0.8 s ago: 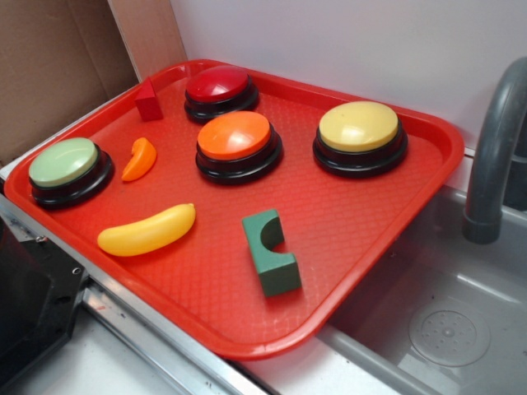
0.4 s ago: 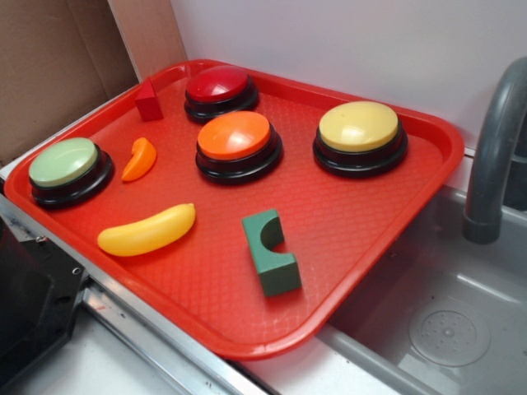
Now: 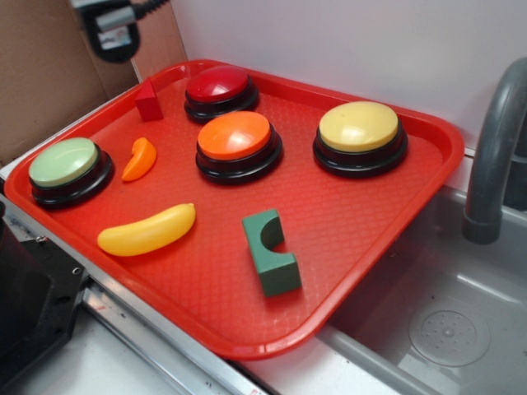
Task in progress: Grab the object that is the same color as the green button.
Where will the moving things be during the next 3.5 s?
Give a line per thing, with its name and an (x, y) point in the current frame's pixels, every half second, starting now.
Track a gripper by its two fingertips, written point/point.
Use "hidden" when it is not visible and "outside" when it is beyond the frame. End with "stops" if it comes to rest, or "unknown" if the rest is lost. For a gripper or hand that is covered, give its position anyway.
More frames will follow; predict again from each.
green arch block: (271, 253) (271, 253) (271, 253) (271, 253) (271, 253) (234, 207) (172, 128) (110, 50)
robot's right gripper: (105, 7)/(126, 42) (244, 80)/(221, 125) (285, 158)/(222, 196) (308, 228)/(235, 256) (300, 262)/(229, 289) (282, 268)/(240, 285) (241, 195)/(216, 215) (140, 57)/(128, 77)

